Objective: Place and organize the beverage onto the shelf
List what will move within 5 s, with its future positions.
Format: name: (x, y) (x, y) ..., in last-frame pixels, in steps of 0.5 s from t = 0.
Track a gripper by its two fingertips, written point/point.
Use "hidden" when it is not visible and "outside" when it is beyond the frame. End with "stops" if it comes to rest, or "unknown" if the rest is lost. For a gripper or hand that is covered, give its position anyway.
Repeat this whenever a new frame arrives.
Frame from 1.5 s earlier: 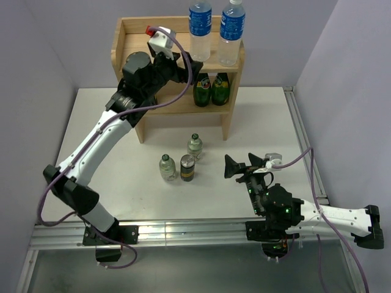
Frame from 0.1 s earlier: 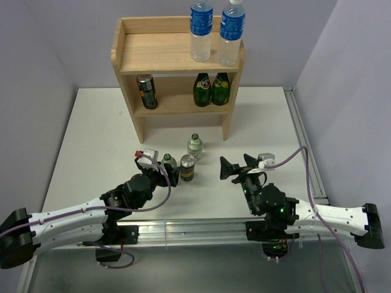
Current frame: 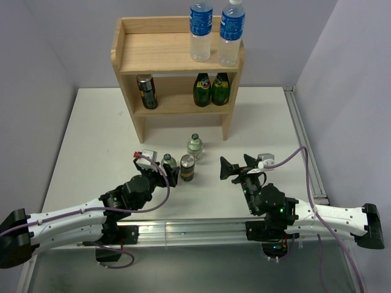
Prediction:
clear glass bottle with green cap: (169, 167) (169, 167) (170, 167) (170, 167) (170, 166) (166, 162) (161, 136) (154, 86) (147, 51) (138, 39) (134, 36)
robot's left gripper: (159, 163)/(178, 166) (156, 168)/(175, 171) (161, 169)/(180, 171) (162, 169)/(180, 171) (165, 164)/(180, 166) (164, 162)/(179, 163) (159, 142)/(176, 144) (151, 79)/(173, 83) (139, 52)/(162, 55) (130, 47)/(151, 48) (123, 44)/(144, 43)

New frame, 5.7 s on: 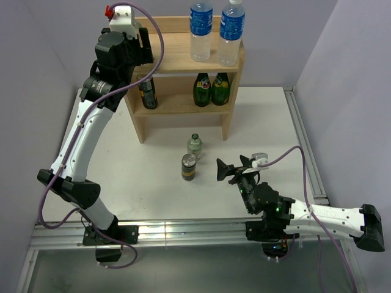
black and yellow can: (189, 167) (189, 167) (189, 167) (189, 167) (189, 167) (189, 167) (189, 167) (189, 167) (184, 166) (178, 150) (165, 102)
robot's left gripper: (126, 43)/(147, 43) (123, 38)/(147, 37) (118, 38)/(148, 38) (121, 98)/(148, 99) (135, 130)/(158, 132) (167, 165)/(186, 172) (178, 170)/(197, 176) (181, 167)/(200, 171) (181, 165)/(194, 168) (174, 153)/(188, 155) (160, 103)/(176, 103)
robot's right gripper: (218, 159)/(240, 155) (217, 159)/(239, 155) (217, 159)/(239, 156) (210, 163)/(232, 156) (183, 174)/(202, 164) (196, 158)/(217, 151) (208, 158)/(230, 153) (213, 158)/(235, 154) stops

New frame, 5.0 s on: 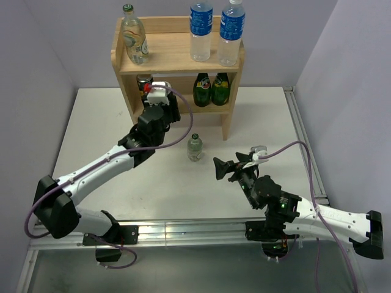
black and yellow can: (164, 99) (172, 95) stops
robot's left gripper: (161, 102)/(176, 102) (167, 100)/(181, 101) (165, 96)/(180, 96) (162, 95)/(182, 95) (160, 94)/(183, 95) (156, 114)/(180, 115) (164, 163)/(183, 169) (181, 157)/(199, 164) (190, 147)/(207, 154) (194, 140)/(211, 147) (195, 139)/(209, 144)

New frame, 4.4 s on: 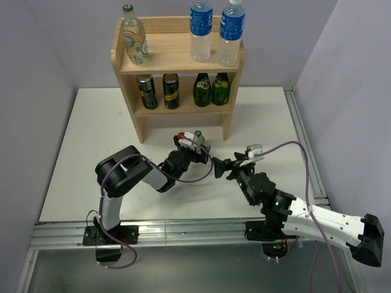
clear glass bottle with green cap: (198, 144) (198, 143) (197, 142) (189, 134) (172, 77) (170, 48) (166, 39) (161, 35) stops
robot's left gripper: (193, 140)/(210, 147) (195, 140)/(209, 145) (195, 139)/(208, 143) (183, 136)/(198, 141) (169, 72)/(190, 74) (165, 50)/(187, 52) (158, 40)/(180, 41) (149, 37)/(171, 37) (148, 35)/(169, 34) (148, 35)/(170, 34) (149, 37)/(174, 35)

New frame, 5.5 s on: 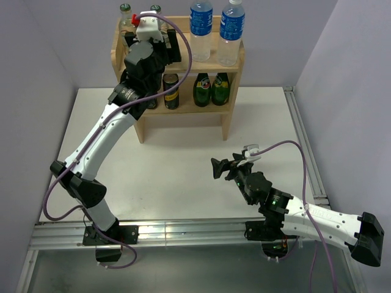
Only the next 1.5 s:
robot's left gripper: (147, 41)/(173, 39) (144, 48)/(170, 47) (145, 72)/(171, 72) (132, 130)/(156, 131)
robot's right gripper: (212, 158)/(233, 153) (212, 158)/(233, 153) (212, 158)/(233, 153) (219, 141)/(241, 138)

